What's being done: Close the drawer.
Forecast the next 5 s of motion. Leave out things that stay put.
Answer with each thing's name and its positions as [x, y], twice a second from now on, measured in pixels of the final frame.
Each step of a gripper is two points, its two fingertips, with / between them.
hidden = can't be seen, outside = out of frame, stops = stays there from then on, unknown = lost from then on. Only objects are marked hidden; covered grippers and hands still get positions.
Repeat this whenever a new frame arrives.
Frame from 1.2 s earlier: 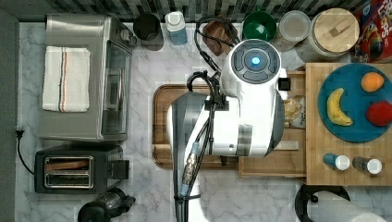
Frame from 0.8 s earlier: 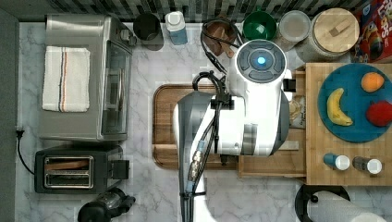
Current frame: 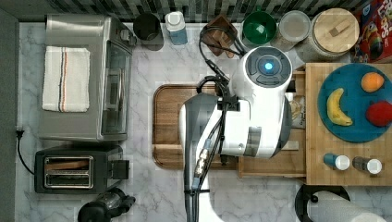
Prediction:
wooden drawer with black handle: [273, 124] [273, 124] [273, 124] [273, 124] [273, 124] [273, 124] [274, 124] [282, 124] [297, 124] [319, 124] [334, 124]
bag of chips: [281, 111] [281, 111] [281, 111] [281, 111] [281, 111] [281, 111] [282, 111] [290, 111] [305, 112] [322, 112] hidden
pale rectangular bar: [281, 145] [281, 145] [281, 145] [281, 145] [281, 145] [281, 145] [282, 145] [290, 145] [297, 145] hidden hidden
gripper: [247, 112]/[228, 96] [238, 113]/[209, 104] [213, 108]/[196, 106] [208, 108]/[203, 107] [209, 117]/[204, 116] [211, 134]/[206, 134] [218, 129]/[213, 129] [230, 122]/[225, 122] [246, 123]/[241, 124] [270, 123]/[265, 123] [288, 123]/[283, 124]

